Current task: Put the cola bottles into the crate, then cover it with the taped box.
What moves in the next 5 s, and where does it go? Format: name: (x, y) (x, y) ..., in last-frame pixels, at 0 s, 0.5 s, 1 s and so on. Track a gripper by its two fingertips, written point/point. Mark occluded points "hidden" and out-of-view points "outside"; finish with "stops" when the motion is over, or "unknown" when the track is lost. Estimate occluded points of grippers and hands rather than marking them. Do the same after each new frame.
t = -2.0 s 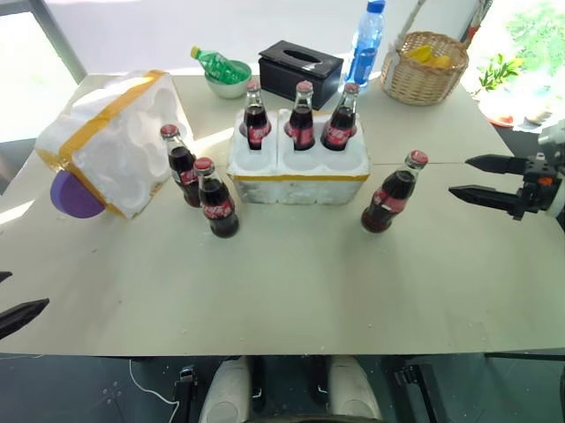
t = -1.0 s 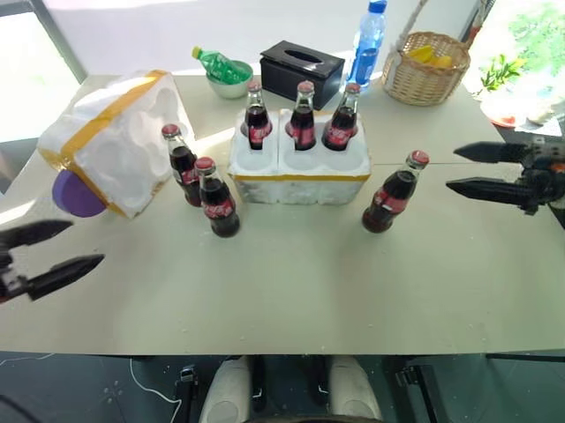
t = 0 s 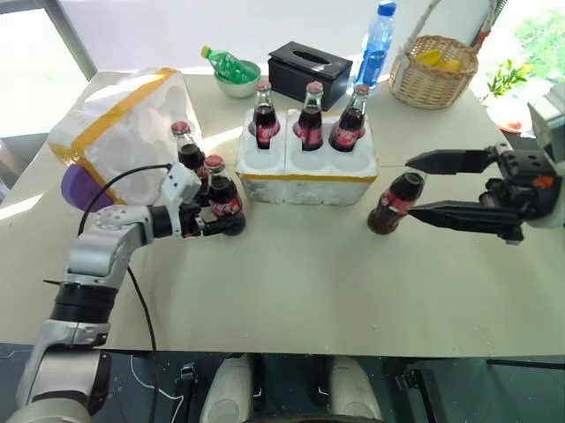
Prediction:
glass cola bottle: (225, 197) (247, 188) (278, 163) (310, 139) (318, 142) (310, 144) (312, 145) (311, 144) (314, 144) stops
glass cola bottle: (193, 165) (198, 163) (200, 162) (201, 162) (198, 163) (194, 164) (196, 163) (186, 158) (184, 138) (249, 107) (265, 142)
left gripper: (221, 199)/(240, 220) (251, 189)/(269, 214) (280, 169)/(297, 190) (309, 149)/(325, 166) (300, 136)/(322, 159) (224, 148)/(250, 173) (170, 164)/(197, 182) (187, 153)/(210, 169) (196, 142)/(219, 156) (258, 110)/(279, 125) (253, 123)/(267, 149)
right gripper: (405, 163)/(407, 211) (403, 167)/(404, 210) (412, 161)/(403, 200) (420, 156)/(402, 191) (418, 155)/(397, 187) (405, 156)/(387, 188) (398, 154)/(381, 186) (396, 155)/(380, 187) (399, 159)/(381, 190) (409, 160)/(389, 191) (426, 173)/(403, 201)

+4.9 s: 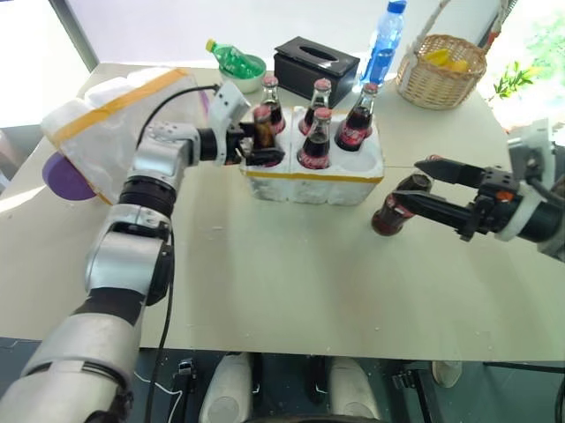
glass cola bottle: (317, 144) (318, 144) (313, 144) (307, 143) (304, 143) (302, 143) (305, 143) stops
glass cola bottle: (264, 142) (267, 141) (262, 142) (258, 142) (254, 142) (252, 142) (255, 141) (254, 141) (257, 141) stops
glass cola bottle: (405, 198) (408, 198) (402, 195) (413, 179) (372, 128) (350, 138) (350, 144) stops
white foam box with yellow tape: (125, 136) (130, 137) (124, 138) (118, 139) (114, 141) (112, 141) (114, 140) (113, 141) (178, 87) (243, 33) (306, 58)
left gripper: (268, 129)/(285, 154) (211, 108)/(218, 140) (232, 129)/(241, 165) (238, 140)/(252, 177) (230, 139)/(246, 176) (174, 151)/(195, 187) (98, 166)/(113, 187) (42, 180)/(51, 189) (97, 112)/(104, 123) (151, 45)/(158, 57) (211, 53)/(216, 66)
right gripper: (413, 164)/(393, 194) (457, 197)/(428, 219) (421, 193)/(393, 206) (408, 178)/(381, 186) (366, 130)/(340, 142) (361, 125)/(329, 143) (377, 134)/(357, 164) (398, 143)/(389, 185) (422, 151)/(407, 187) (445, 159)/(424, 190) (460, 163)/(433, 188)

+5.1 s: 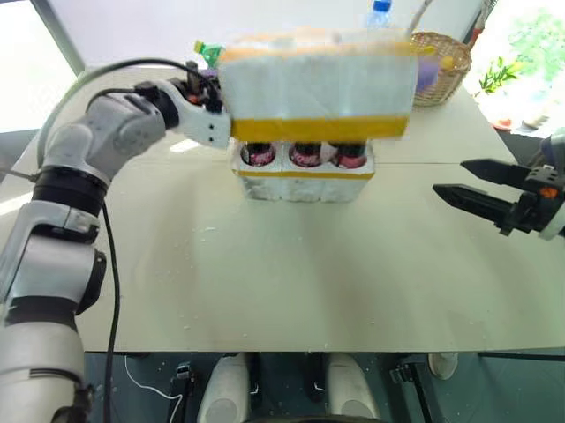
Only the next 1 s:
white foam box with yellow tape: (318, 86) (308, 118) (308, 118)
left gripper: (225, 78)/(230, 90) (218, 109)/(217, 147) (133, 146)/(146, 177)

